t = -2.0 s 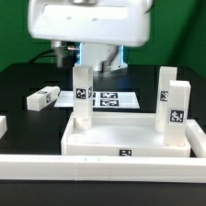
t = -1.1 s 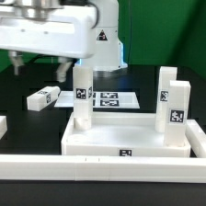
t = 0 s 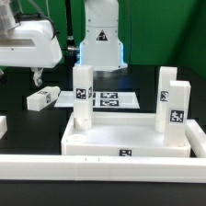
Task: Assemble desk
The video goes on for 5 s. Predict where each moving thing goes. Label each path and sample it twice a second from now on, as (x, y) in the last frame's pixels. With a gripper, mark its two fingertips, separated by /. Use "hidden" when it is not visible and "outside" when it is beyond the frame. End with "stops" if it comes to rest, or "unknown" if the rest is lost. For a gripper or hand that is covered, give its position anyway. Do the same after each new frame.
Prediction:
white desk leg: (43, 98) (43, 98) (43, 98) (43, 98) (43, 98) (43, 98) (42, 98) (41, 94) (37, 81) (33, 85) (25, 85)
gripper: (4, 84)/(31, 86) (11, 86)/(37, 87) (19, 87)/(43, 88) (21, 94)/(44, 97) (22, 93)/(45, 96) (21, 98)/(44, 102) (30, 101)/(41, 103) (25, 97)/(35, 99) (23, 81)/(35, 81) (22, 78)/(35, 78) (10, 76)/(24, 76)

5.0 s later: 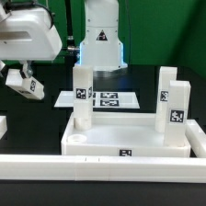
white desk leg: (25, 85) (28, 80) (27, 82) (42, 82) (41, 86) (53, 82) (52, 83) (63, 86) (68, 88) (72, 90) (70, 92)
gripper: (10, 76)/(24, 76) (10, 67)/(25, 67) (17, 57)/(33, 58) (33, 54)/(51, 55) (34, 56)/(52, 57) (52, 48)/(72, 49) (46, 51)/(66, 52) (58, 49)/(77, 49) (57, 52)/(77, 52) (65, 58)/(85, 58) (64, 62)/(83, 62)

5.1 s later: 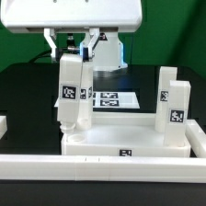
white desk leg: (70, 93) (74, 94) (77, 98) (80, 103) (79, 106) (78, 108) (76, 108) stops
gripper: (62, 61)/(82, 61) (65, 62)/(85, 61) (68, 65)/(87, 65) (73, 73)/(93, 73) (71, 76)/(91, 75) (70, 78)/(89, 78) (68, 78)/(87, 78) (52, 75)/(94, 76) (54, 68)/(96, 67) (57, 79)/(98, 76) (57, 81)/(98, 77)

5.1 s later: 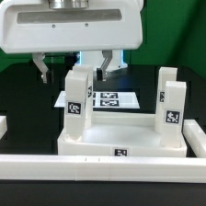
white desk leg: (76, 108) (76, 108) (73, 109) (70, 108) (71, 107) (76, 108) stops
white desk top with attached legs: (124, 134) (124, 134) (124, 134) (125, 134) (127, 133) (128, 133) stops
gripper: (54, 81)/(96, 79) (52, 88)/(95, 87) (62, 89)/(82, 88) (63, 89)/(81, 89) (67, 87)/(81, 88) (77, 88)/(84, 91) (83, 88)/(87, 91) (73, 87)/(94, 92) (65, 89)/(99, 91) (55, 91)/(95, 89) (53, 91)/(96, 87)

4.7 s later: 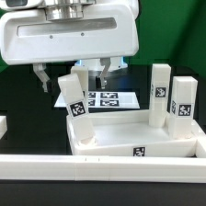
white desk leg: (77, 109) (77, 109) (76, 108) (77, 109) (84, 110) (89, 111) (93, 112) (94, 112) (94, 112) (94, 112) (92, 112)
white desk top with attached legs: (129, 132) (128, 132) (125, 133) (126, 133) (129, 132) (127, 132) (126, 131) stops
gripper: (54, 91)/(95, 88) (57, 91)/(93, 88) (65, 90)/(84, 88) (65, 90)/(84, 89) (73, 91)/(87, 92) (79, 91)/(90, 93) (71, 90)/(103, 93) (72, 90)/(115, 89) (70, 94)/(113, 91) (79, 94)/(106, 92) (83, 94)/(102, 93)

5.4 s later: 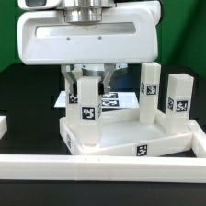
white desk leg: (90, 112) (94, 113) (97, 114) (97, 114) (97, 114) (97, 114) (97, 114) (94, 113) (96, 114) (102, 114) (105, 114)
white desk top with attached legs: (126, 131) (123, 130) (122, 130) (122, 130) (122, 130) (122, 130) (122, 130) (124, 131) (122, 129) stops
gripper: (80, 94)/(99, 94) (86, 94)/(100, 96) (90, 94)/(100, 97) (85, 94)/(117, 97) (76, 95)/(118, 95) (74, 97)/(117, 94) (78, 97)/(112, 94) (85, 97)/(104, 95) (86, 97)/(104, 98) (94, 97)/(107, 99) (88, 96)/(120, 99)

